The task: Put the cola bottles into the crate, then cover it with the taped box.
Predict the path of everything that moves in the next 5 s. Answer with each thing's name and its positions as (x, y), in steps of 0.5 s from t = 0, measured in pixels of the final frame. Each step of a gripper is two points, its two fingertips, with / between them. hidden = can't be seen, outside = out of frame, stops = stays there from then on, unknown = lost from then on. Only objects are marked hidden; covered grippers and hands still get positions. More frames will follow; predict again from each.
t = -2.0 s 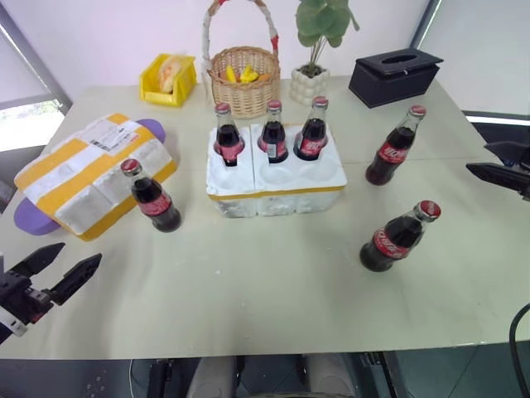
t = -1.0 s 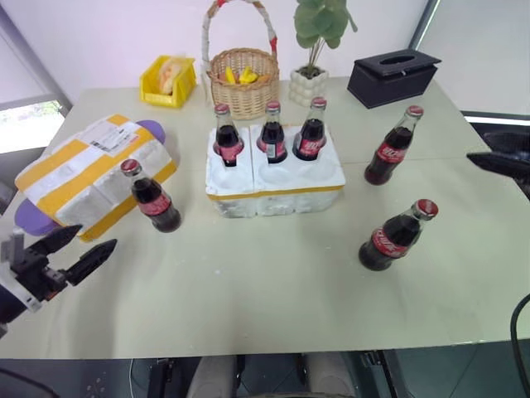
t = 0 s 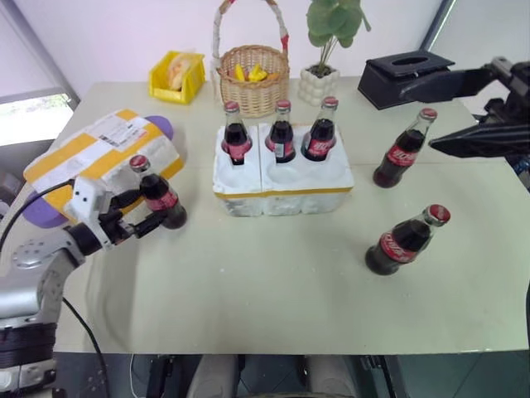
glass cola bottle: (159, 194) (158, 194) (176, 158) (218, 95) (232, 133) (243, 153) (238, 161) (239, 163) (234, 162) stops
glass cola bottle: (405, 240) (405, 240) (405, 240) (405, 238) (407, 239) (407, 239) (405, 237) (407, 239) (398, 235) (397, 233) (399, 218)
left gripper: (146, 192)/(168, 213) (161, 182)/(182, 199) (186, 149)/(205, 166) (233, 91)/(251, 111) (243, 127)/(257, 148) (251, 149)/(264, 171) (247, 143)/(259, 170) (203, 126)/(205, 162) (216, 156)/(213, 195) (223, 158)/(220, 197) (222, 156)/(220, 193)
right gripper: (399, 95)/(428, 144) (397, 104)/(422, 153) (391, 114)/(414, 161) (388, 120)/(405, 165) (391, 125)/(398, 166) (390, 124)/(394, 163) (389, 130)/(390, 167) (465, 138)/(460, 164) (441, 242)/(425, 268) (409, 234)/(382, 253) (401, 212)/(379, 228)

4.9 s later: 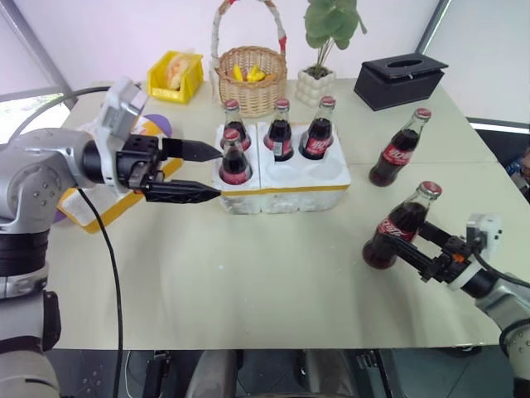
glass cola bottle: (235, 162) (234, 161) (232, 161) (232, 161) (230, 161) (227, 162) (228, 161) (229, 161) (229, 161) (229, 161) (222, 162)
glass cola bottle: (400, 227) (394, 183) (387, 138) (325, 128) (284, 139) (275, 153) (276, 155) (277, 158) (277, 158) (277, 158) (271, 158)
glass cola bottle: (399, 150) (399, 149) (398, 149) (398, 148) (397, 147) (393, 147) (394, 147) (394, 148) (394, 148) (394, 148) (404, 116)
white foam box with yellow tape: (102, 170) (100, 170) (98, 170) (97, 169) (95, 171) (93, 172) (94, 172) (95, 172) (95, 172) (94, 172) (88, 174)
left gripper: (223, 155)/(221, 193) (217, 158)/(218, 195) (212, 161)/(214, 196) (207, 162)/(213, 197) (203, 159)/(211, 195) (202, 157)/(212, 193) (205, 156)/(214, 191) (208, 154)/(217, 189) (207, 153)/(216, 189) (207, 153)/(216, 189) (207, 158)/(216, 195)
right gripper: (404, 220)/(382, 235) (390, 181)/(368, 196) (376, 142)/(354, 156) (316, 129)/(298, 146) (279, 138)/(264, 159) (295, 149)/(277, 168) (353, 149)/(328, 164) (411, 149)/(380, 159) (409, 145)/(382, 154) (394, 141)/(374, 150) (401, 114)/(380, 123)

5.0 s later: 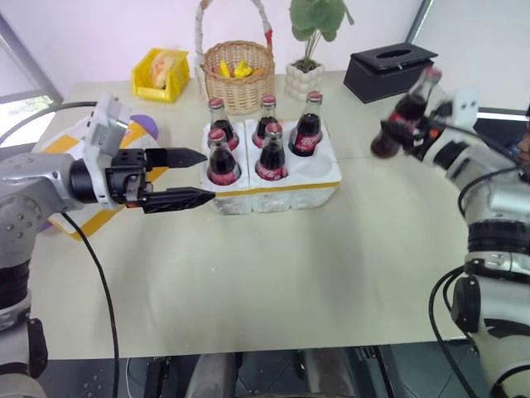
glass cola bottle: (404, 116) (361, 102) (331, 123) (317, 149) (313, 155) (312, 155) (314, 155) stops
white foam box with yellow tape: (88, 174) (88, 173) (87, 174) (85, 174) (85, 174) (84, 174) (86, 172) (90, 169) (90, 169) (89, 157) (155, 126)
left gripper: (207, 158)/(216, 195) (206, 156)/(215, 193) (205, 156)/(213, 193) (202, 157)/(211, 194) (137, 146)/(165, 181) (53, 187)/(95, 222) (8, 229)/(41, 259) (33, 207)/(56, 231) (46, 199)/(70, 222) (48, 189)/(65, 204) (94, 142)/(108, 161)
right gripper: (401, 114)/(380, 123) (355, 102)/(334, 116) (325, 123)/(307, 141) (311, 145)/(293, 167) (352, 145)/(336, 174) (370, 143)/(364, 181) (361, 135)/(363, 179) (359, 125)/(358, 174) (363, 125)/(359, 171) (369, 129)/(365, 175) (379, 131)/(372, 173)

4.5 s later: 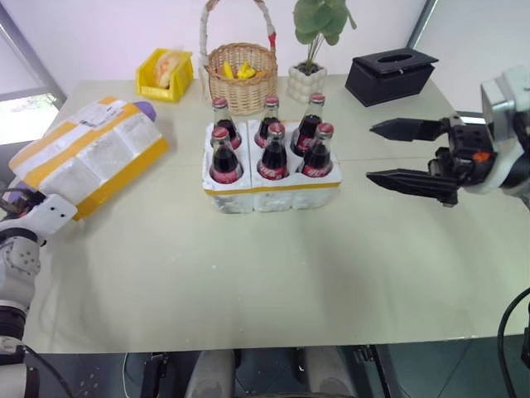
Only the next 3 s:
white foam box with yellow tape: (89, 157) (155, 126) (221, 95) (269, 90) (266, 123) (269, 130) (270, 133)
left gripper: (48, 189)/(65, 204) (94, 142)/(108, 161) (140, 96)/(151, 117) (178, 83)/(186, 105) (184, 116)/(190, 139) (180, 123)/(187, 155) (168, 123)/(181, 160)
right gripper: (369, 129)/(365, 175) (379, 131)/(372, 173) (388, 133)/(379, 170) (395, 136)/(383, 170) (397, 135)/(383, 167) (396, 142)/(384, 175) (397, 148)/(385, 181)

